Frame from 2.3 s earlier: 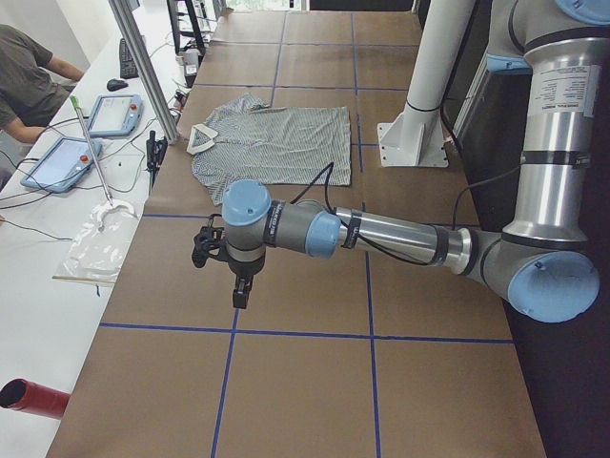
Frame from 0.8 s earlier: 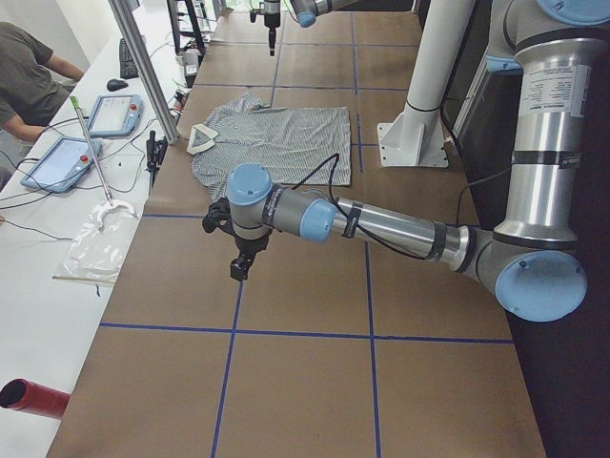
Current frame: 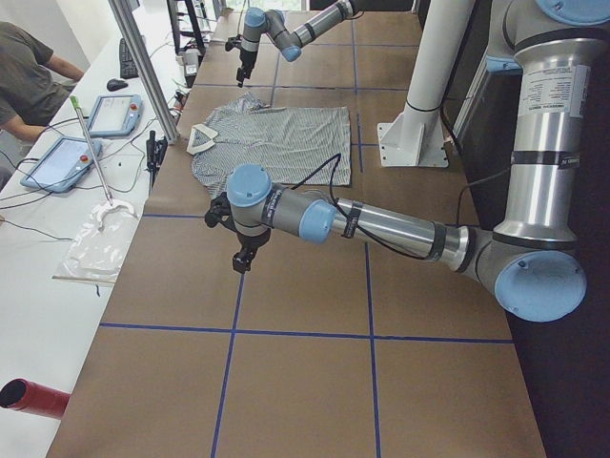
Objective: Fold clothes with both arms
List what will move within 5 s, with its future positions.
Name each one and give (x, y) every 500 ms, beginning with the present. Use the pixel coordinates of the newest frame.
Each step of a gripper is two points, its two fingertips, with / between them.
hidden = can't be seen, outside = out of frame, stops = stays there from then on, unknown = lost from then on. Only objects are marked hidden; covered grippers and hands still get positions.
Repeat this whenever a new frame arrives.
robot's left gripper: (247, 268)/(265, 241) (247, 267)/(265, 240) (247, 265)/(265, 238) (248, 263)/(266, 236) (249, 261)/(267, 234) (249, 256)/(267, 229) (250, 254)/(268, 227) (247, 227)/(260, 200) (236, 198)/(241, 175) (219, 203)/(222, 185) (211, 204)/(215, 191)
robot's right gripper: (242, 89)/(249, 81) (244, 97)/(251, 90) (246, 99)/(251, 93) (248, 97)/(248, 97) (246, 98)/(246, 98) (238, 111)/(239, 111) (235, 118)/(236, 118) (237, 118)/(242, 112) (247, 97)/(255, 90) (255, 87)/(262, 82) (259, 82)/(266, 78)

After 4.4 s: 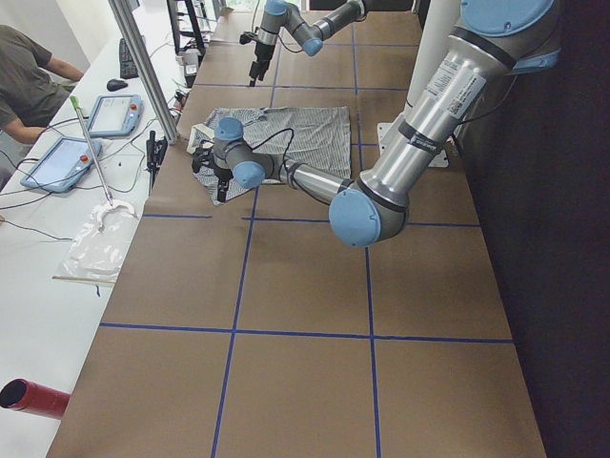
robot's left gripper: (224, 201)/(227, 182) (211, 204)/(215, 190) (215, 205)/(219, 194) (218, 206)/(220, 199) (218, 187)/(218, 187) (222, 168)/(222, 168) (221, 164)/(221, 164) (233, 158)/(233, 158) (232, 154)/(234, 145) (252, 145)/(255, 134) (260, 143)/(263, 130)
robot's right gripper: (253, 89)/(261, 84) (258, 83)/(266, 78) (259, 82)/(266, 78) (259, 82)/(266, 78) (259, 82)/(266, 78) (259, 82)/(267, 78) (260, 83)/(267, 78) (260, 83)/(267, 79) (260, 83)/(268, 79) (290, 84)/(299, 80) (333, 104)/(342, 97)

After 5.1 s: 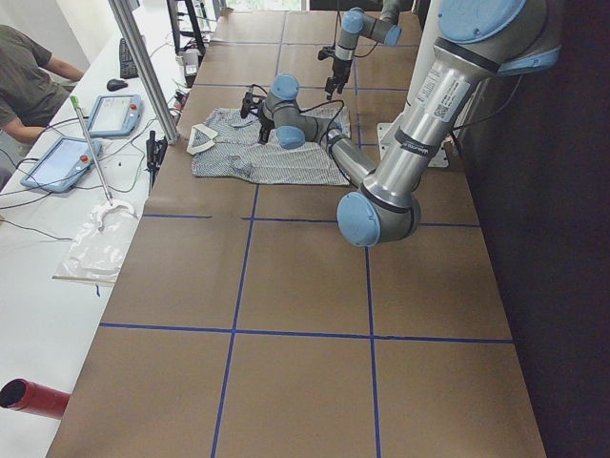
robot's left gripper: (259, 143)/(262, 130) (259, 146)/(262, 132) (259, 146)/(263, 132) (259, 146)/(262, 132) (259, 146)/(262, 132) (281, 155)/(281, 141) (327, 181)/(324, 168) (345, 184)/(341, 172) (350, 188)/(346, 178) (350, 186)/(348, 181) (350, 176)/(350, 175)

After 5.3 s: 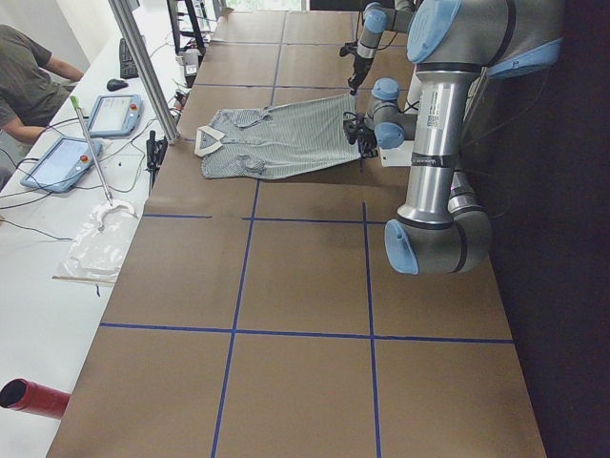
striped polo shirt: (279, 139) (276, 142) (273, 144) (270, 146) (267, 147) (265, 148) (263, 149) (263, 149) (263, 149) (269, 147) (292, 139)
robot's left gripper: (362, 159)/(362, 158) (368, 139)/(368, 139) (290, 146)/(290, 146) (238, 161)/(238, 161) (224, 176)/(224, 176) (224, 179)/(224, 175) (227, 180)/(227, 172) stops
robot's right gripper: (352, 97)/(352, 97) (349, 79)/(350, 79) (296, 89)/(296, 89) (252, 98)/(252, 98) (241, 105)/(241, 105) (236, 108)/(242, 105) (254, 104)/(262, 100) (279, 107)/(289, 103) (288, 112)/(297, 107) (292, 114)/(298, 110) (300, 110)/(300, 110)

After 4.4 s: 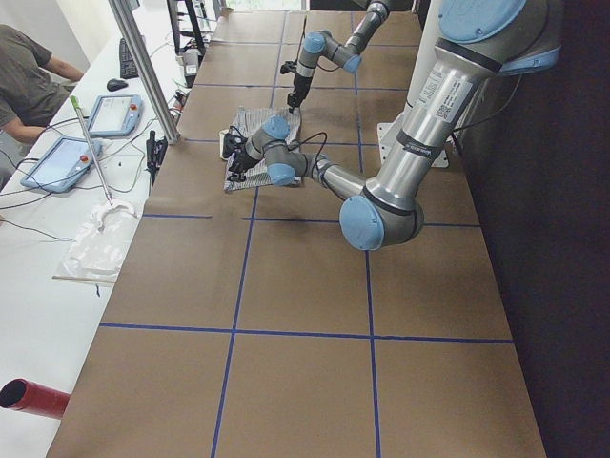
striped polo shirt: (263, 149) (286, 141) (309, 133) (332, 125) (333, 127) (334, 128) (334, 128) (334, 128) (334, 128) (334, 128) (323, 132)
robot's left gripper: (231, 181)/(231, 172) (231, 181)/(231, 172) (232, 178)/(233, 169) (246, 165)/(246, 155) (291, 153)/(290, 142) (329, 161)/(325, 149) (337, 166)/(333, 155) (332, 168)/(329, 157) (330, 169)/(327, 159) (328, 170)/(326, 163) (315, 164)/(315, 164)
robot's right gripper: (290, 114)/(299, 109) (296, 112)/(297, 111) (333, 100)/(333, 99) (384, 93)/(385, 93) (362, 90)/(368, 86) (328, 87)/(337, 83) (321, 87)/(330, 83) stops

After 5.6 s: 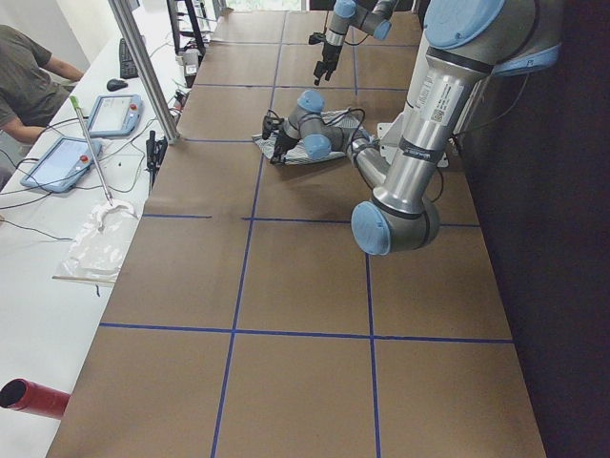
striped polo shirt: (310, 136) (291, 149) (275, 158) stops
robot's left gripper: (253, 164)/(253, 163) (213, 172)/(214, 169) (229, 169)/(230, 160) (236, 166)/(238, 157) (237, 164)/(238, 155) (237, 164)/(239, 154) (238, 163)/(240, 154) stops
robot's right gripper: (317, 87)/(327, 83) (314, 90)/(324, 86) (305, 110)/(315, 105) (308, 134)/(312, 123) (319, 143)/(316, 128) (327, 146)/(322, 131) (325, 133)/(320, 119) (322, 124)/(318, 110) (314, 137)/(319, 126) (317, 141)/(325, 133) (318, 142)/(327, 135)

